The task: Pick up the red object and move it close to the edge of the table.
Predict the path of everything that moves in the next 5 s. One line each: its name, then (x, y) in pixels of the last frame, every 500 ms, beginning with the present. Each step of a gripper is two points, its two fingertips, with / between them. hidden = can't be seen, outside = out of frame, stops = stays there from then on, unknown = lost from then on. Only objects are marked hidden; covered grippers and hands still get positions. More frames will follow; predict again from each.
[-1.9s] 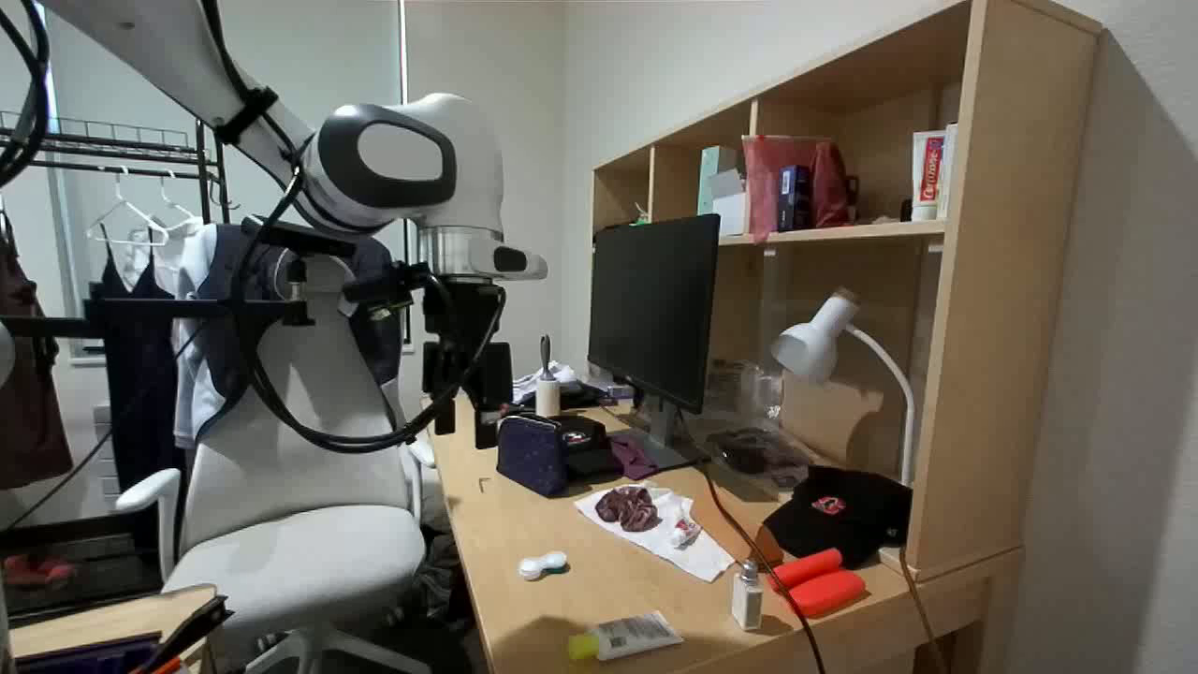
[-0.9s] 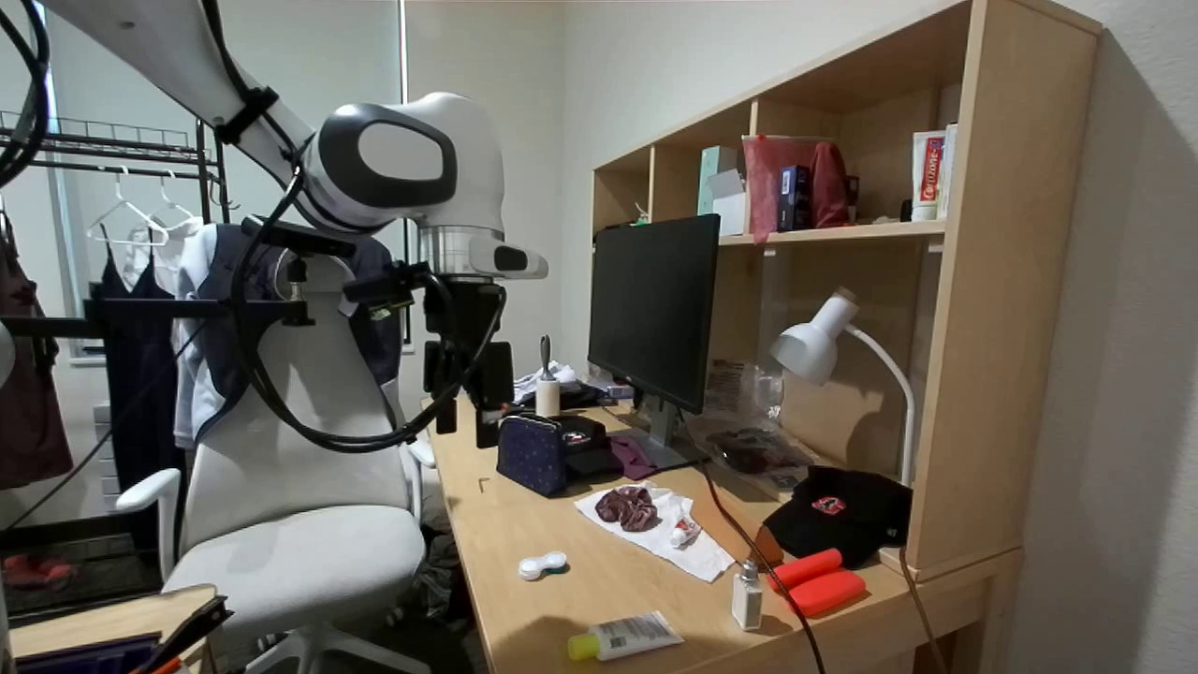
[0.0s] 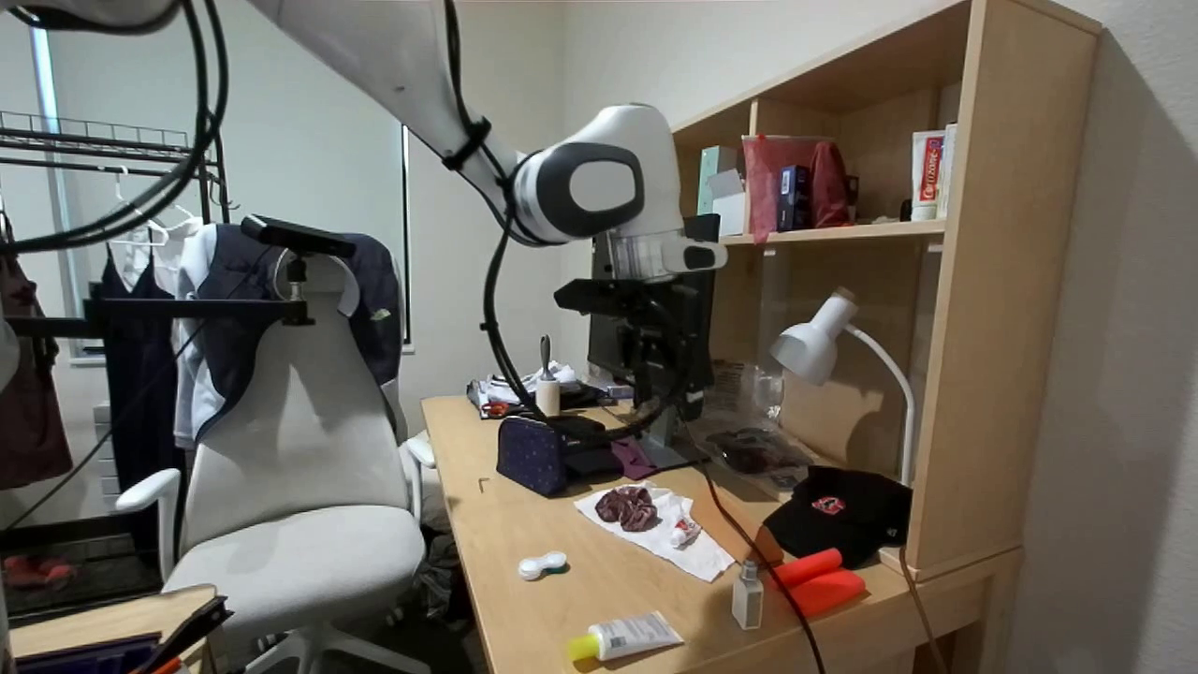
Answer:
gripper: (689, 419)/(647, 402) (696, 422)/(653, 405) (728, 446)/(685, 424) (795, 493)/(750, 466) (825, 529)/(777, 501) (828, 552)/(780, 522) (838, 569)/(790, 533) (819, 567)/(788, 543) (809, 564)/(792, 550) (822, 568)/(783, 537) (818, 569)/(772, 531)

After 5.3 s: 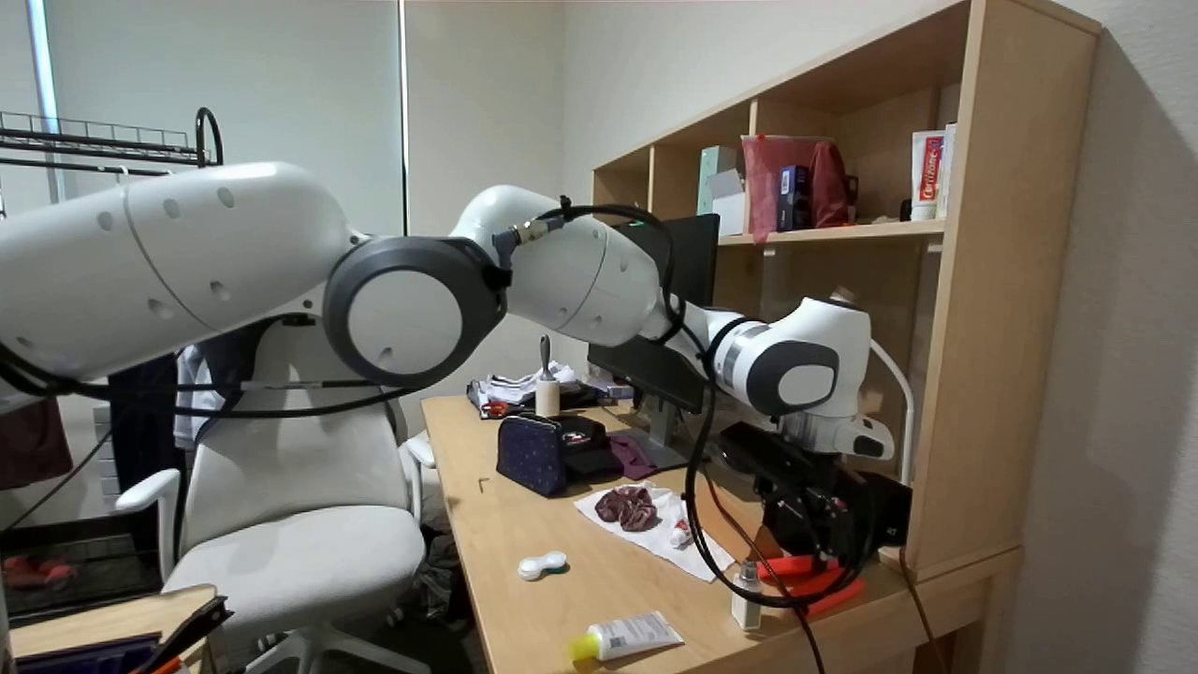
red oblong case: (797, 565) (797, 565) (796, 565) (787, 560) (775, 551) (787, 532) (794, 522) (787, 531) (775, 547) stops
orange-brown box: (737, 522) (737, 522) (737, 522) (734, 520) (731, 513) (738, 493) (743, 487) (736, 493) (724, 504) stops
gripper: (817, 570)/(772, 530) (822, 571)/(783, 522) (809, 576)/(773, 524) (792, 572)/(767, 530) (780, 558)/(770, 542) (798, 534)/(789, 520) (801, 526)/(793, 512) (788, 542)/(780, 528) (778, 551)/(770, 538) (776, 556)/(767, 541) (776, 562)/(762, 539)

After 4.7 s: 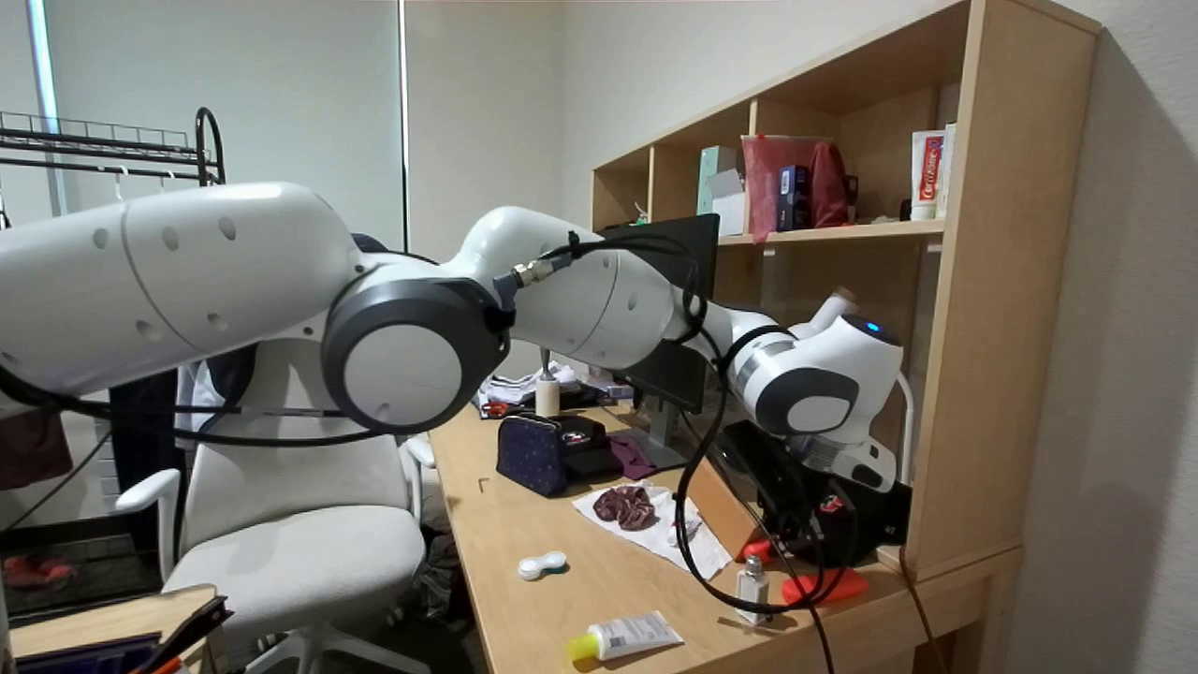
gripper: (775, 556)/(767, 543) (779, 567)/(760, 536) (784, 576)/(754, 525) (778, 575)/(753, 522) (775, 570)/(760, 512) (771, 557)/(767, 514) (762, 538)/(762, 525) (768, 529)/(768, 522) (808, 529)/(795, 494) (836, 516)/(801, 472) (807, 524)/(777, 483)

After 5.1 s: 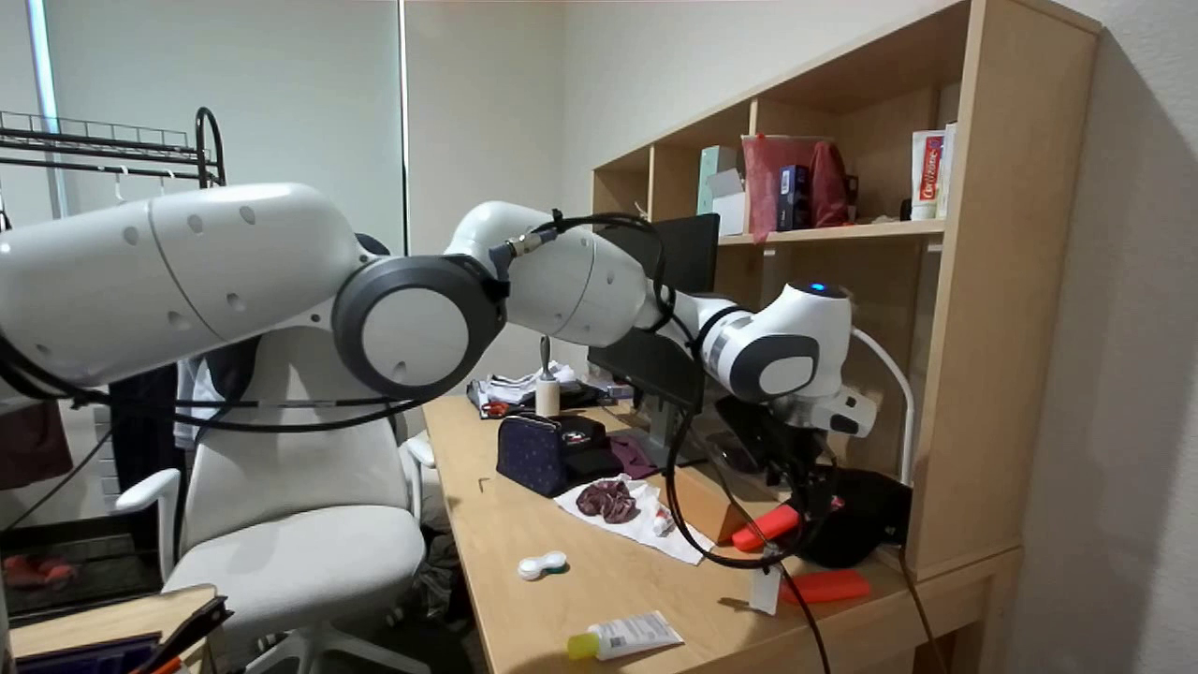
red oblong case: (769, 526) (769, 526) (768, 528) (767, 531) (772, 527) (780, 499) (786, 445) (784, 403) (751, 406) (730, 408) (722, 408)
gripper: (803, 527)/(774, 487) (802, 542)/(771, 508) (794, 546)/(762, 515) (786, 550)/(765, 529) (783, 547)/(767, 532) (809, 505)/(792, 491) (832, 435)/(812, 425) (809, 411)/(788, 402) (786, 406)/(763, 397) (753, 417)/(729, 408) (748, 417)/(726, 408)

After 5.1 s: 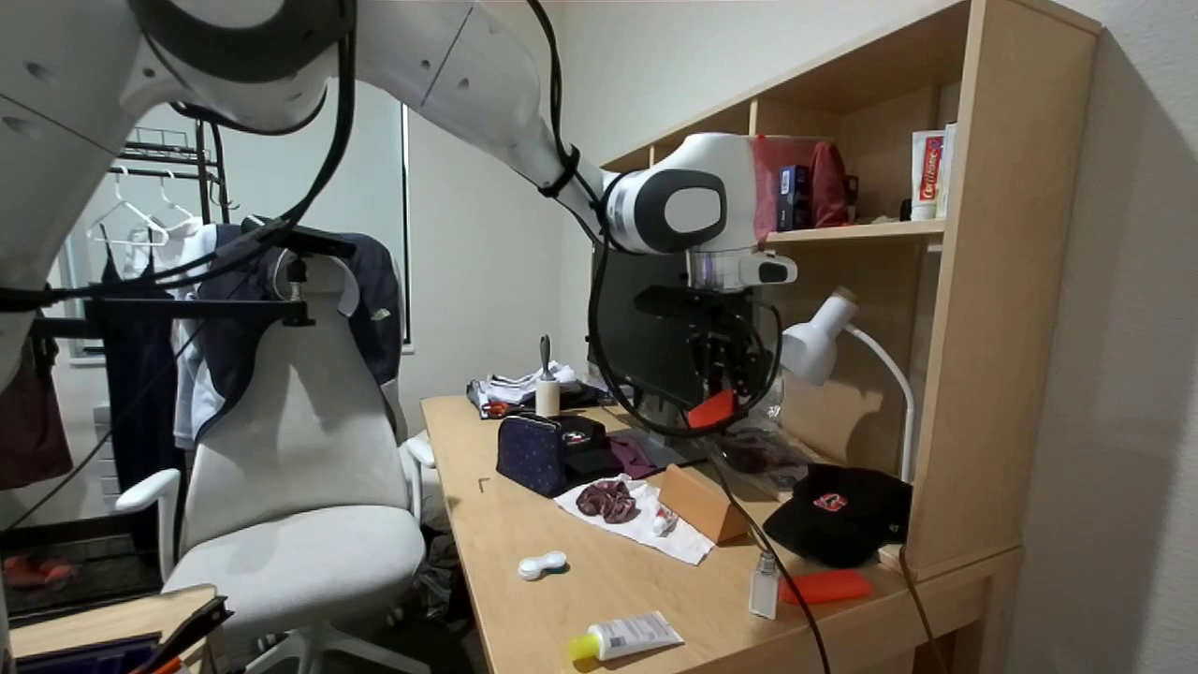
red oblong case: (719, 408) (696, 454) (668, 518) (640, 584) (637, 589) (626, 597) (610, 575) (575, 565) (558, 582) (545, 598) (547, 614)
gripper: (741, 418)/(719, 408) (712, 469)/(694, 456) (679, 543)/(662, 526) (657, 607)/(640, 587) (657, 606)/(639, 587) (645, 611)/(628, 591) (628, 591)/(612, 572) (586, 589)/(572, 569) (571, 606)/(558, 584) (570, 616)/(551, 582) (588, 600)/(560, 559)

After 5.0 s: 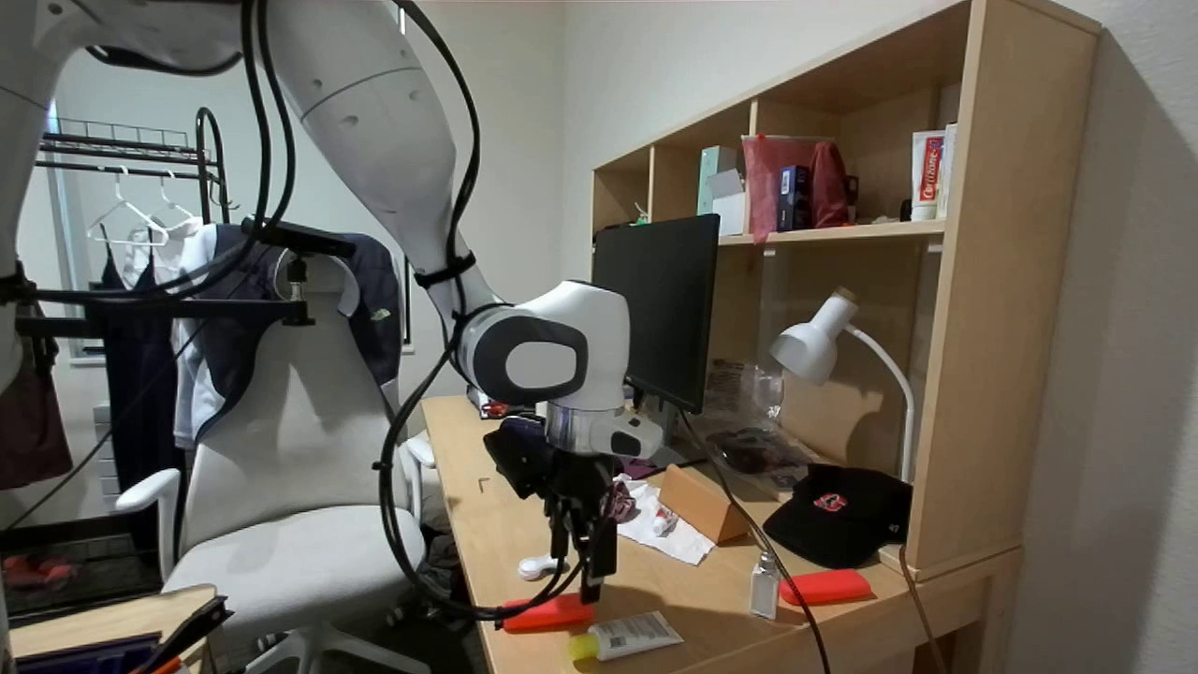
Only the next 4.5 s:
red oblong case: (547, 614) (547, 614) (547, 614) (550, 614) (562, 612) (573, 611) (579, 607) (584, 601) stops
gripper: (588, 600)/(560, 559) (589, 593)/(570, 549) (582, 611)/(577, 563) (571, 619)/(572, 574) (574, 626)/(574, 600) (606, 621)/(596, 597) (617, 612)/(602, 591) (618, 610)/(604, 588) (612, 606)/(599, 581) (620, 616)/(596, 572)

